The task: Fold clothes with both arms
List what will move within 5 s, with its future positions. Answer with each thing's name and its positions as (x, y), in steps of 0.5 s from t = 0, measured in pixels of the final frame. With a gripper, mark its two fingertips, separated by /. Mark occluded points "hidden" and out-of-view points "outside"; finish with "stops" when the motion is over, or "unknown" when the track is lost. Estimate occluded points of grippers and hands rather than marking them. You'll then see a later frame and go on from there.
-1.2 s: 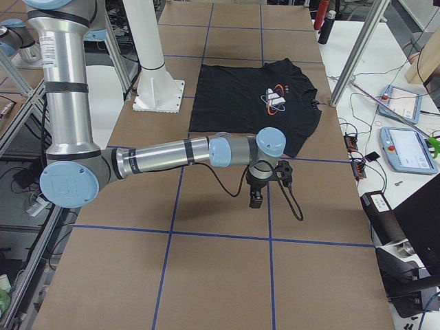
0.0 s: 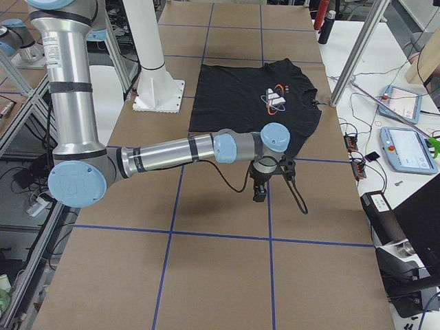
robot's right gripper: (253, 178)/(256, 199) (267, 173)/(272, 193) (280, 162)/(283, 180) (284, 151)/(288, 167) (291, 144)/(292, 160) (295, 145)/(295, 161) (293, 150)/(293, 163) stops

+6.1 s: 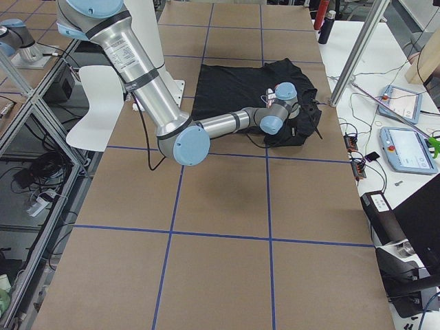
robot's left gripper: outside outside outside (269, 5)/(264, 9) (271, 27)/(267, 32) (277, 43)/(274, 48) (283, 49)/(281, 53) (289, 51)/(287, 55) (288, 55)/(286, 58) (287, 57)/(286, 60) (287, 58)/(286, 61)
robot's right gripper: (295, 133)/(295, 134) (291, 113)/(291, 113) (292, 109)/(292, 109) (292, 109)/(292, 109) (291, 89)/(289, 102) (277, 89)/(275, 104) (272, 95)/(269, 110) (271, 96)/(269, 111) stops

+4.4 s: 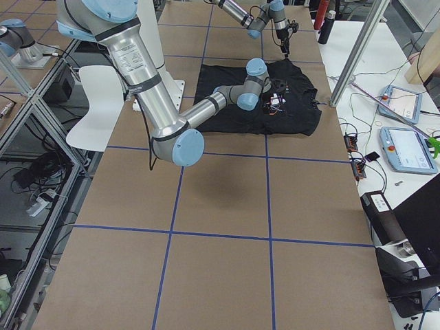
robot's left gripper: (287, 57)/(286, 59) (287, 58)/(286, 61) (287, 59)/(286, 61) (287, 59)/(286, 61) (287, 60)/(287, 61) (287, 57)/(287, 57) (288, 61)/(288, 61) (288, 69)/(288, 69) (288, 67)/(289, 69) (279, 58)/(280, 59) (276, 54)/(276, 56)
robot's right gripper: (271, 98)/(269, 113) (271, 99)/(269, 114) (271, 99)/(269, 114) (271, 98)/(269, 113) (271, 98)/(269, 113) (273, 98)/(271, 113) (273, 98)/(271, 113) (273, 98)/(271, 113) (273, 98)/(270, 113) (258, 102)/(253, 116) (228, 112)/(219, 124)

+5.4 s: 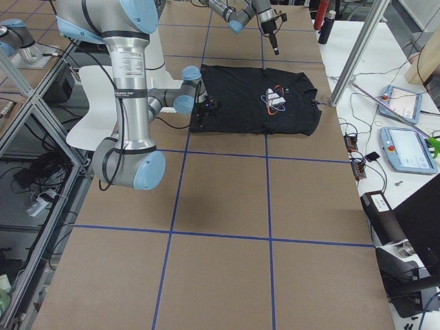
robot's left gripper: (277, 54)/(277, 56) (276, 56)/(276, 59) (275, 58)/(275, 61) (275, 58)/(275, 61) (275, 58)/(276, 61) (275, 58)/(276, 60) (275, 58)/(276, 61) (275, 57)/(275, 60) (263, 53)/(263, 56) (233, 51)/(233, 53) (219, 56)/(221, 59)
robot's right gripper: (208, 120)/(198, 130) (195, 126)/(185, 135) (191, 126)/(184, 132) (191, 127)/(185, 132) (190, 127)/(185, 132) (190, 128)/(185, 133) (188, 130)/(187, 131) (190, 127)/(190, 127) (189, 122)/(189, 122) (186, 119)/(186, 119) (189, 122)/(188, 123)

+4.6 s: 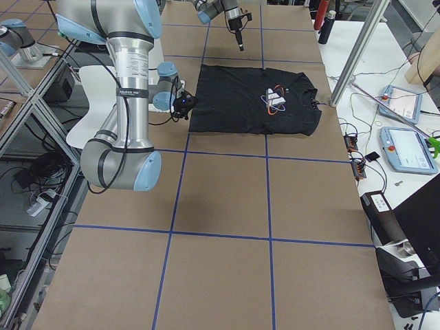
robot's left gripper: (229, 52)/(230, 54) (219, 57)/(220, 59) (218, 57)/(220, 60) (218, 57)/(219, 60) (218, 57)/(219, 60) (215, 59)/(217, 61) (207, 63)/(210, 66) (206, 62)/(209, 66) (204, 63)/(206, 67) stops
robot's right gripper: (186, 119)/(186, 119) (190, 123)/(189, 124) (195, 124)/(187, 133) (195, 125)/(187, 135) (194, 128)/(190, 133) (193, 128)/(193, 128) (193, 126)/(193, 126) stops

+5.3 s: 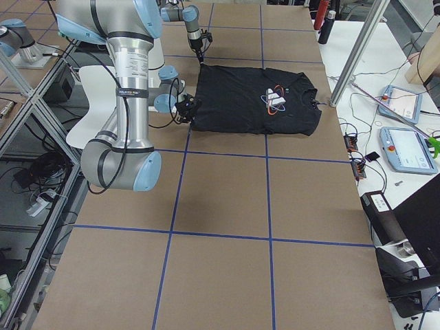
black printed T-shirt: (254, 100) (253, 99) (252, 97) (254, 96) (261, 96) (273, 96) (275, 96) (277, 97) stops
robot's left gripper: (202, 66)/(202, 67) (199, 64)/(199, 64) (194, 56)/(194, 56) (203, 52)/(203, 52) (232, 46)/(232, 47) (255, 43)/(255, 43) (266, 47)/(266, 48) (275, 53)/(275, 53) (284, 57)/(284, 57) (288, 60)/(289, 60) (290, 61)/(290, 61)
robot's right gripper: (193, 124)/(193, 125) (195, 123)/(195, 124) (192, 117)/(191, 117) (200, 111)/(200, 111) (230, 106)/(230, 106) (258, 114)/(257, 114) (275, 116)/(275, 116) (290, 119)/(290, 120) (296, 123)/(295, 124) (298, 126)/(298, 126) (298, 130)/(298, 131)

